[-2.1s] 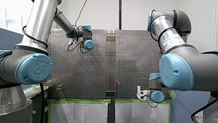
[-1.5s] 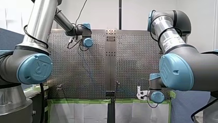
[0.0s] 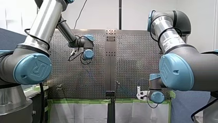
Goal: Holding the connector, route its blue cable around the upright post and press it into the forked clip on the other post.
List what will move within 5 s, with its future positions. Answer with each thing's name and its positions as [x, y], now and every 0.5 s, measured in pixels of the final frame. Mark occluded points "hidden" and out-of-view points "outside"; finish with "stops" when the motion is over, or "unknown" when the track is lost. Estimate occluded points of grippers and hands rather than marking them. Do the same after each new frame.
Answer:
robot's left gripper: [85, 57] [86, 63] [87, 66] [87, 69] [89, 74] [94, 79] [95, 88] [98, 88] [102, 91] [106, 94] [110, 92]

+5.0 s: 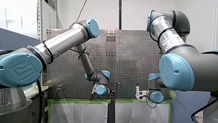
robot's left gripper: [110, 92] [114, 91] [114, 91] [115, 90] [115, 91] [113, 89] [111, 89] stops
robot's right gripper: [146, 94] [145, 93] [144, 93] [143, 96] [141, 99] stops

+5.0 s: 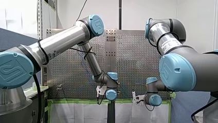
robot's left gripper: [112, 88] [113, 87] [113, 85] [112, 84] [109, 84] [108, 84] [108, 84] [108, 83] [107, 82] stops
robot's right gripper: [141, 98] [141, 93] [142, 92] [141, 91] [141, 90] [142, 89] [141, 88] [143, 87] [144, 85] [145, 83] [148, 82]

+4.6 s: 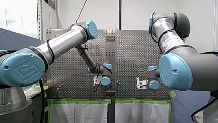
blue cable with connector: [97, 82] [97, 82] [98, 82] [98, 82] [98, 81] [98, 81] [99, 81] [100, 80] stops
robot's left gripper: [107, 81] [107, 81] [107, 82] [107, 86] [109, 87] [111, 85] [113, 87] [116, 84] [118, 83] [119, 83] [117, 85]

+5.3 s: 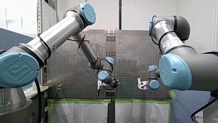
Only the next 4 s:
robot's left gripper: [116, 85] [116, 85] [116, 85] [115, 81] [111, 78] [109, 75] [107, 69] [103, 66] [101, 61]

